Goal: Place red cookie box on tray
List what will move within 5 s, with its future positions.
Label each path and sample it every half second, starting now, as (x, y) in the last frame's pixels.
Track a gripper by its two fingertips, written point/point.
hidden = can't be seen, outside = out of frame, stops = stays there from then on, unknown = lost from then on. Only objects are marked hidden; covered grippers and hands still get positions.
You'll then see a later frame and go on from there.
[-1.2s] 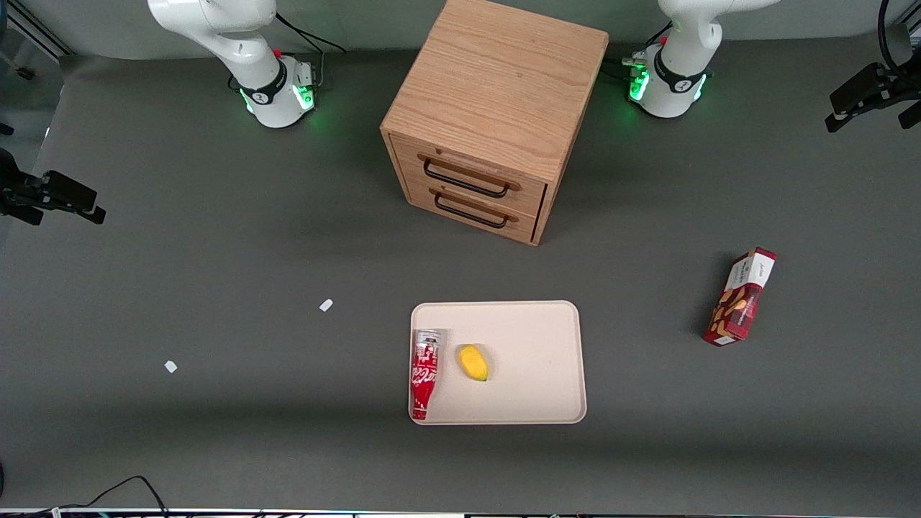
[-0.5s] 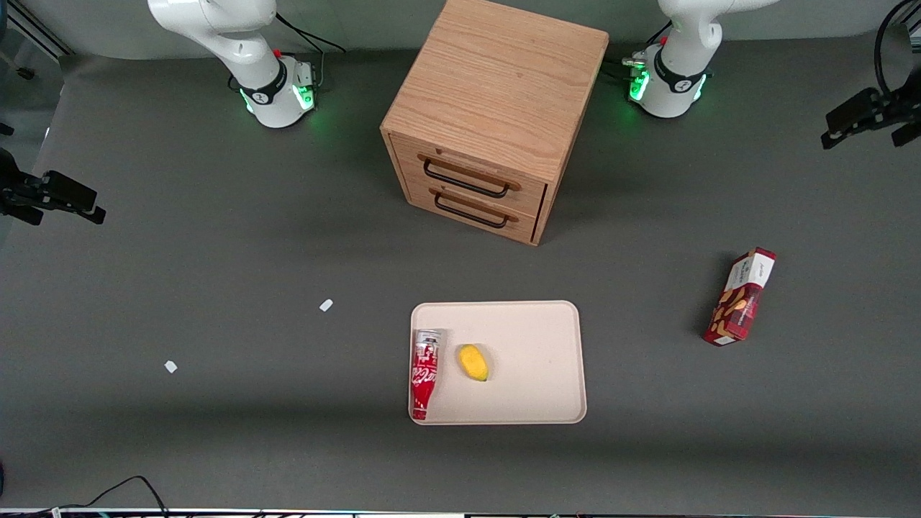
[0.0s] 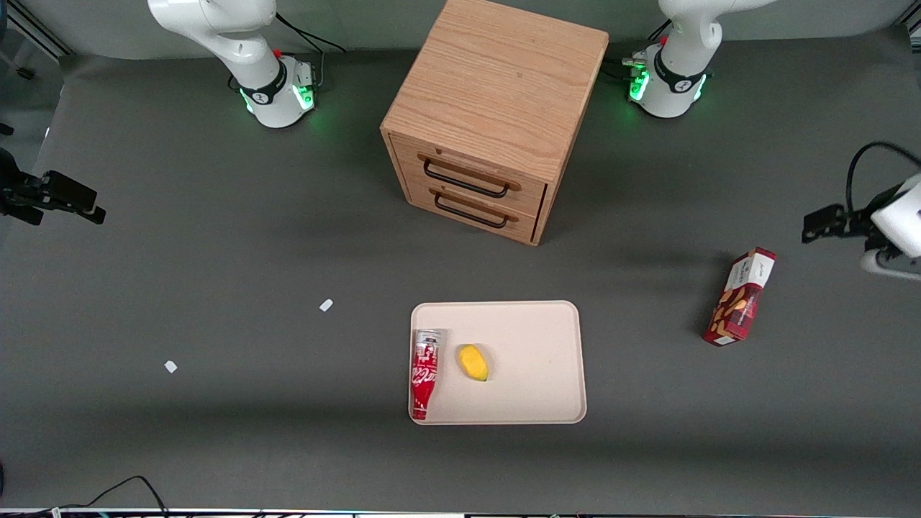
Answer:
red cookie box: (740, 296) (740, 296) (740, 296) (744, 297) (756, 300) (768, 303) (755, 303) (700, 301) (623, 334) (577, 354) (573, 355)
gripper: (805, 238)/(863, 247) (757, 281)/(805, 292) (727, 289)/(769, 302) (725, 292)/(759, 303) (733, 297)/(742, 300) (746, 305)/(753, 307) (770, 303)/(778, 306) (686, 304)/(695, 304) (602, 347)/(609, 347) (570, 356)/(577, 356) (566, 358)/(572, 357)

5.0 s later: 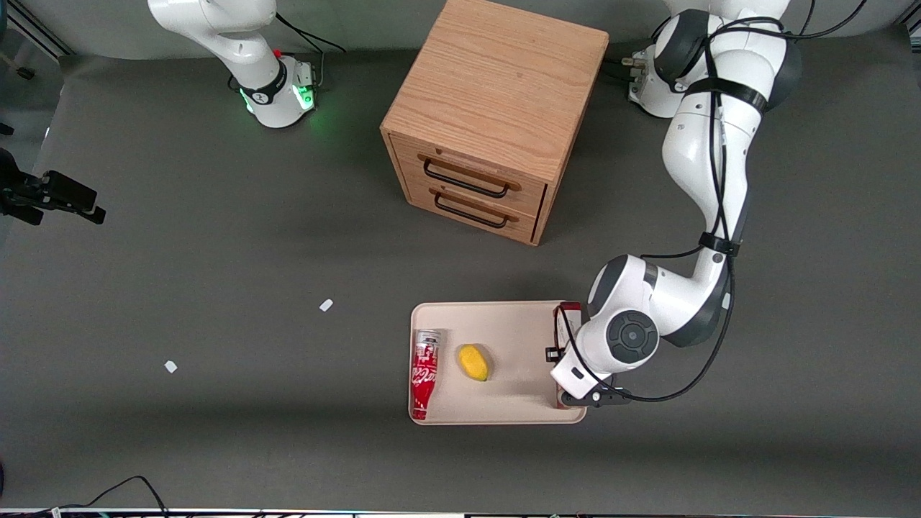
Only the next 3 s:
gripper: (565, 358)/(572, 357) (558, 361)/(579, 360) (547, 363)/(588, 361) (548, 373)/(591, 367) (629, 341)/(680, 330) (775, 250)/(833, 242) (816, 152)/(884, 147)

